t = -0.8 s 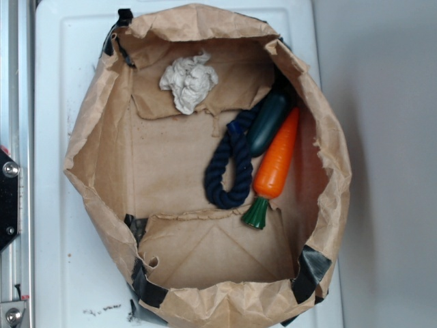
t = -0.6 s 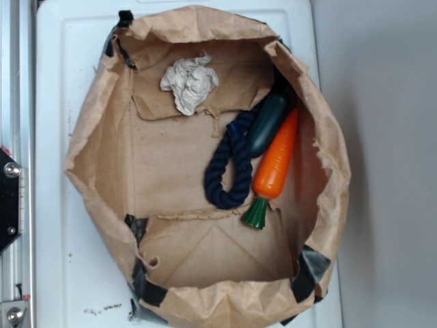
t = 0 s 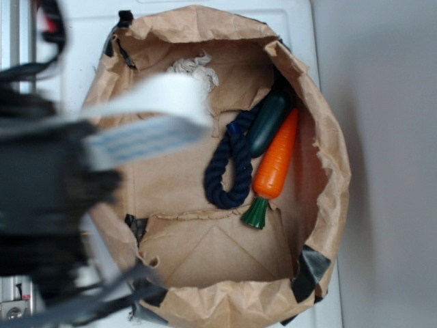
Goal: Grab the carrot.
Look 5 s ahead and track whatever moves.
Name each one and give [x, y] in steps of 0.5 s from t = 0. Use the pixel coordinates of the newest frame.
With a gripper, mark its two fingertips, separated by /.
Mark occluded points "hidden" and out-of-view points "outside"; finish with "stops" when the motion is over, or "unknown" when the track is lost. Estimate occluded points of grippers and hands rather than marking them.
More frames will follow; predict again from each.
dark green toy cucumber: [268, 123] [268, 123] [268, 123] hidden [268, 123] [268, 123] [272, 123] [273, 126] [270, 129] [272, 124] [276, 115]
navy blue rope: [232, 159] [232, 159] [232, 159] [232, 159] [232, 159] [232, 159] [232, 159] [231, 161] [232, 159] [230, 151] [226, 139]
black robot gripper: [61, 188]/[79, 263] [177, 172]/[208, 238] [208, 150]/[241, 206] [216, 150]/[249, 207] [213, 150]/[244, 210] [235, 159]/[274, 207] [243, 165]/[284, 206] [243, 171]/[287, 208] [248, 177]/[288, 206] [248, 179]/[283, 203] [244, 178]/[275, 200]

